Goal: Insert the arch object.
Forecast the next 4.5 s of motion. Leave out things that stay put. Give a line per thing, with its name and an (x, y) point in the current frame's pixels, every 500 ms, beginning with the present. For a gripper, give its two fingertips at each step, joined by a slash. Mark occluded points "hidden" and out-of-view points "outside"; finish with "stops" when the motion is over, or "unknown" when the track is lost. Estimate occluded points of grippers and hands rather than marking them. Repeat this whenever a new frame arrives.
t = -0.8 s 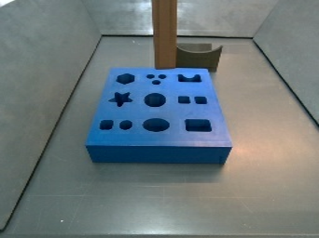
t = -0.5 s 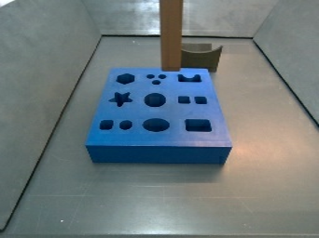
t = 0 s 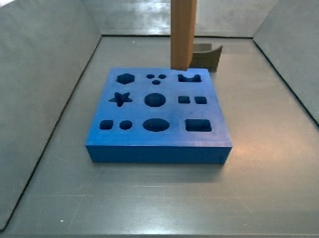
brown arch-shaped peg: (183, 13) (182, 13) (186, 12) (190, 16) (188, 30) (193, 43) (189, 47) (183, 53) (181, 59) (179, 62)
blue block with shaped holes: (159, 112) (159, 112) (159, 112) (159, 112) (159, 112) (159, 112) (154, 111) (149, 108) (147, 105) (146, 105)
gripper: outside outside outside outside (200, 16)/(196, 10) (209, 30)/(206, 23) (204, 35)/(202, 28) (196, 42)/(195, 35) (193, 49)/(193, 42) (188, 52)/(187, 45)

